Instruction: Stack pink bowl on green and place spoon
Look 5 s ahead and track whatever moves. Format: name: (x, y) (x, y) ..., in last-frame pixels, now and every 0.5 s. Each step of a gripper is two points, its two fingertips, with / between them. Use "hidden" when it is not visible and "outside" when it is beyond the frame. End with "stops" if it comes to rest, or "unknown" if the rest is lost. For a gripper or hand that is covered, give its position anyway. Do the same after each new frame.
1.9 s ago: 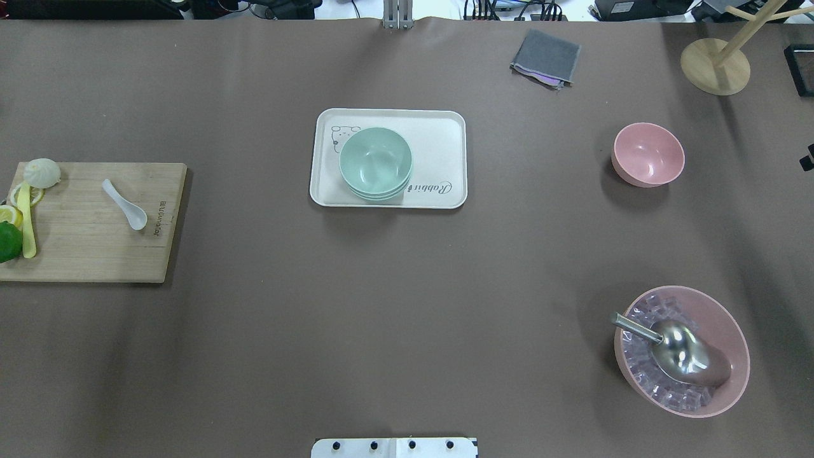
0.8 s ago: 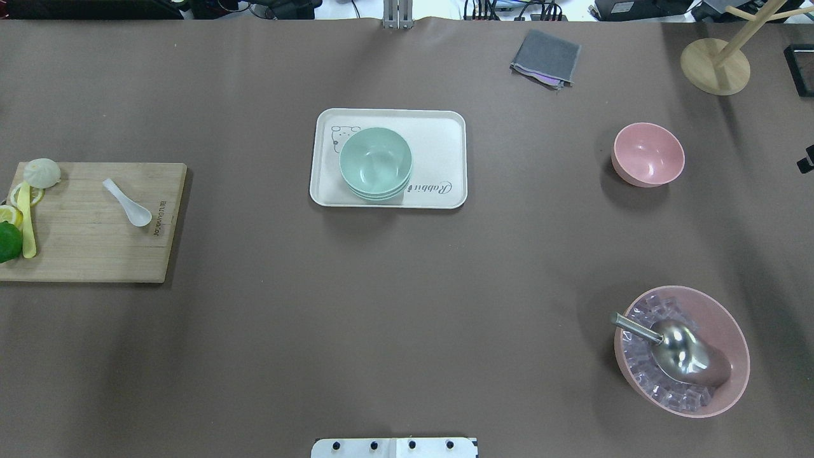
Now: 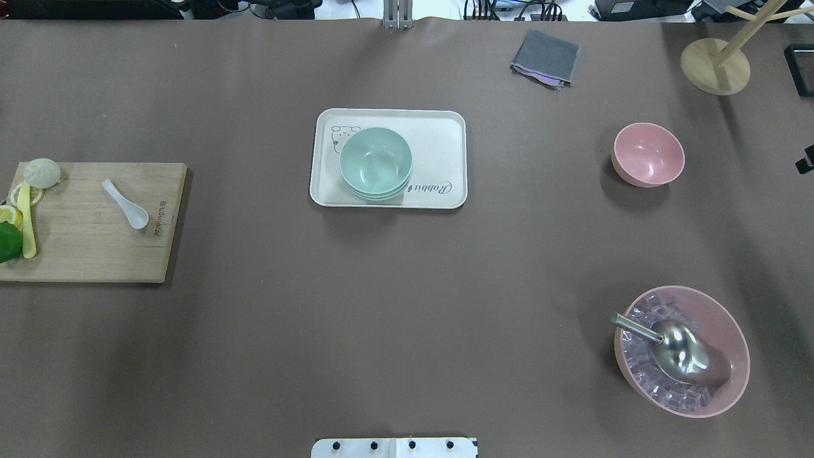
small pink bowl: (649, 154) (649, 154) (649, 154) (649, 154) (649, 154) (649, 154) (649, 154) (649, 154) (649, 154) (649, 154) (626, 142)
robot's left gripper: outside outside outside outside outside outside outside outside/(7, 188) outside/(42, 183) outside/(46, 181) (30, 204)/(78, 185)
robot's right gripper: (796, 167)/outside (795, 168)/outside (794, 169)/outside (791, 171)/outside (788, 172)/outside (781, 174)/outside (776, 173)/outside (725, 163)/(769, 159) (672, 161)/(713, 162) (657, 161)/(689, 162) (657, 153)/(660, 153)

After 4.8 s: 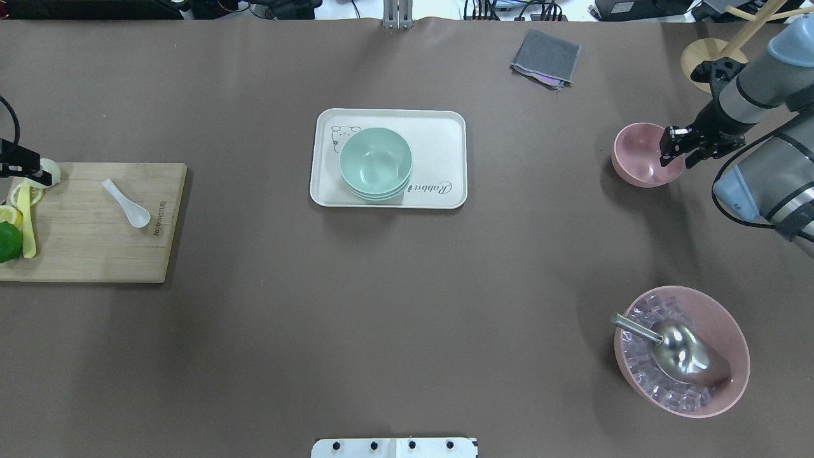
small pink bowl: (649, 154) (583, 118) (459, 96) (404, 118) (368, 132) (366, 134) (374, 135) (372, 136) (372, 145) (373, 155) (373, 156)
white ceramic spoon: (127, 206) (127, 206) (127, 206) (126, 206) (124, 207) (123, 208) (128, 204) (136, 199) (214, 170) (307, 135) (360, 145)
robot's left gripper: (8, 200)/(57, 184) (73, 216)/(118, 196) (100, 213)/(129, 201) (107, 210)/(129, 200) (112, 209)/(127, 202) (119, 206)/(122, 205) (124, 202)/(127, 201) (137, 193)/(139, 192) (215, 157)/(218, 155) (300, 133)/(302, 131) (354, 144)/(359, 139)
robot's right gripper: (662, 161)/(674, 161) (608, 128)/(609, 128) (486, 116)/(488, 117) (422, 137)/(424, 138) (406, 154)/(408, 155) (404, 154)/(406, 155) (411, 153)/(413, 154) (402, 155)/(409, 158) (400, 145)/(438, 161) (514, 120)/(559, 136) (551, 116)/(595, 132)

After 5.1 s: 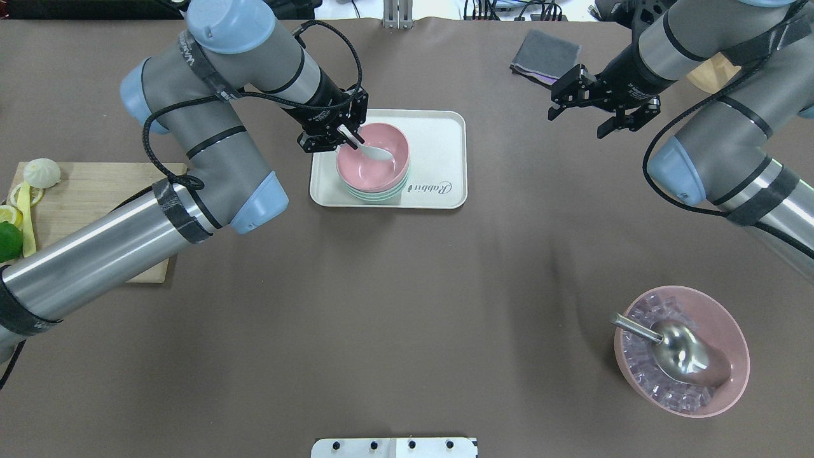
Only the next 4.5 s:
robot's left gripper: (355, 146)/(364, 138) (277, 157)/(315, 124) (103, 168)/(151, 155) outside outside outside outside outside stops
robot's right gripper: (553, 117)/(597, 133) (585, 108)/(629, 124) (695, 110)/(740, 113) (794, 144)/outside outside outside outside stops

